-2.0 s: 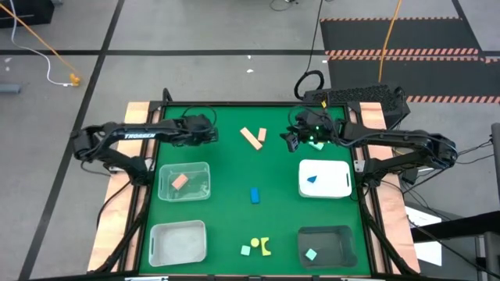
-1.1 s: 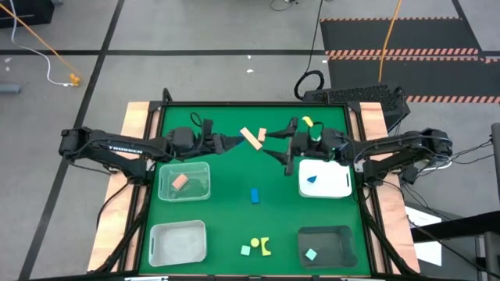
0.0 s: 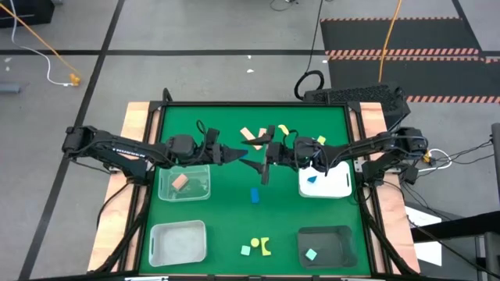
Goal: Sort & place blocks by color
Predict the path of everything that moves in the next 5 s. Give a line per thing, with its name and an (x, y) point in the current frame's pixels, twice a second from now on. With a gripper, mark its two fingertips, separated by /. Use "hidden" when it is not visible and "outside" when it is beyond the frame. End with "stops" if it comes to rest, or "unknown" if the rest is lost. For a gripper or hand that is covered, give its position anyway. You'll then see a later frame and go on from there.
blue cube: (243, 154) (244, 155) (250, 155) (286, 163) hidden hidden hidden hidden (320, 184) stops
robot's left gripper: (247, 153)/(247, 153) (247, 154)/(247, 153) (247, 148)/(247, 148) (246, 146)/(248, 146) (240, 154)/(245, 154) (240, 161)/(245, 164) (241, 171)/(246, 176) (245, 181)/(251, 185) (247, 207)/(255, 214) (248, 240)/(251, 253) (254, 229)/(255, 243)
robot's right gripper: (240, 158)/(243, 142) (241, 156)/(242, 146) (245, 160)/(246, 151) (281, 167)/(283, 160) (317, 180)/(321, 175) (321, 183)/(328, 179) (316, 184)/(327, 178) (316, 183)/(323, 173) (317, 175)/(320, 162) (302, 159)/(305, 144) (301, 158)/(304, 144)

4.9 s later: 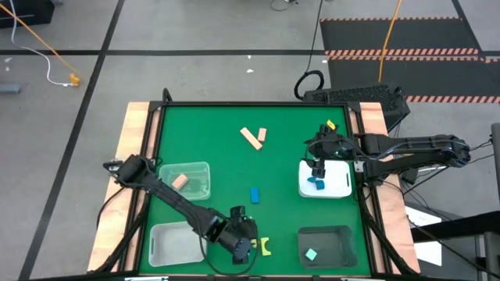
yellow cylinder: (255, 243) (255, 243) hidden hidden hidden hidden (262, 215) (229, 218) hidden hidden hidden
robot's left gripper: (253, 229)/(254, 243) (256, 232)/(256, 246) (257, 232)/(257, 246) (260, 228)/(260, 242) (259, 229)/(259, 243) (260, 233)/(260, 240) (266, 214)/(267, 222) (234, 213)/(236, 220) (184, 238)/(187, 244) (182, 240)/(185, 247) (179, 240)/(184, 246)

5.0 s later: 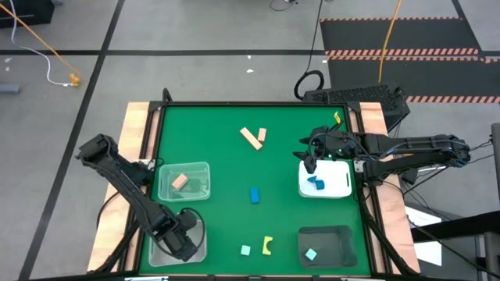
robot's left gripper: (179, 240)/(184, 246) (183, 241)/(188, 247) (177, 246)/(184, 250) (199, 234)/(206, 237) (232, 183)/(239, 185) (236, 152)/(242, 157) (242, 135)/(244, 143) (230, 134)/(231, 142) (213, 130)/(215, 138) (193, 122)/(197, 130) (181, 118)/(186, 126)
robot's right gripper: (293, 152)/(299, 141) (294, 147)/(300, 136) (294, 143)/(301, 132) (296, 138)/(303, 127) (293, 131)/(301, 123) (286, 140)/(293, 132) (281, 134)/(288, 127) (271, 134)/(278, 126) (256, 135)/(263, 127) (245, 136)/(253, 130) (243, 140)/(251, 133)

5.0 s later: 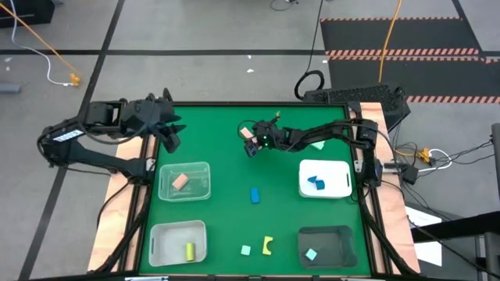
long pink block: (251, 138) (249, 139) (249, 141) (250, 143) (245, 134) (251, 131) (256, 130) (259, 129) (261, 129) (263, 129) (256, 130)
robot's left gripper: (181, 118)/(186, 126) (181, 118)/(185, 125) (181, 118)/(185, 125) (181, 118)/(185, 125) (190, 121)/(196, 127) (207, 128)/(217, 138) (228, 127)/(238, 134) (246, 120)/(254, 123) (247, 123)/(256, 126) (246, 123)/(255, 127) (252, 125)/(256, 127)
robot's right gripper: (243, 140)/(251, 133) (244, 146)/(251, 137) (249, 150)/(254, 143) (252, 148)/(254, 144) (247, 140)/(250, 135) (256, 133)/(258, 127) (262, 137)/(263, 131) (269, 132)/(271, 126) (268, 134)/(270, 127) (267, 134)/(270, 127) (265, 136)/(267, 129)

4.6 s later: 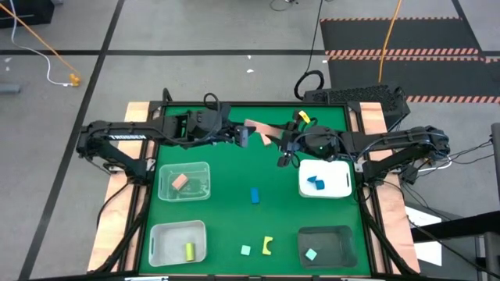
long pink block: (263, 129) (254, 130) (244, 131) (227, 139) hidden hidden (195, 176) stops
robot's left gripper: (247, 124)/(256, 128) (253, 126)/(256, 127) (252, 126)/(254, 127) (210, 139)/(213, 140) (190, 164)/(193, 165) (191, 174)/(196, 175) (175, 177)/(185, 181) stops
robot's right gripper: (267, 134)/(270, 127) (265, 136)/(267, 129) (267, 135)/(272, 122) (275, 135)/(284, 124) (265, 140)/(273, 132) (262, 147)/(270, 140) (261, 145)/(269, 138) (263, 142)/(271, 134) (261, 141)/(269, 134) (262, 147)/(269, 140) (264, 145)/(267, 141)

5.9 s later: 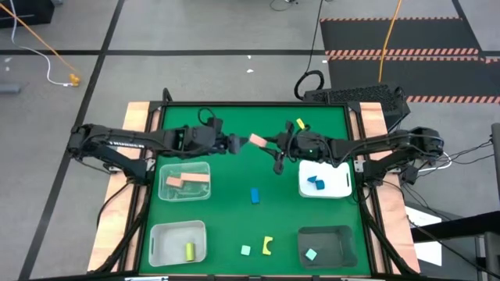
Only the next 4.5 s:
short pink block: (258, 140) (257, 138) (257, 137) (245, 150) (233, 162) (205, 181) (201, 184) stops
robot's left gripper: (242, 138)/(248, 139) (253, 138)/(259, 138) (255, 134)/(257, 134) (254, 131)/(256, 131) (248, 151)/(250, 151) (205, 175)/(207, 174) (184, 177)/(188, 177) (187, 181)/(191, 180) stops
robot's right gripper: (260, 146)/(262, 140) (259, 144)/(261, 138) (259, 144)/(261, 138) (264, 148)/(267, 137) (290, 149)/(294, 140) (292, 151)/(296, 142) (283, 151)/(288, 142) (304, 142)/(312, 135) (315, 147)/(323, 140) (317, 140)/(327, 137)

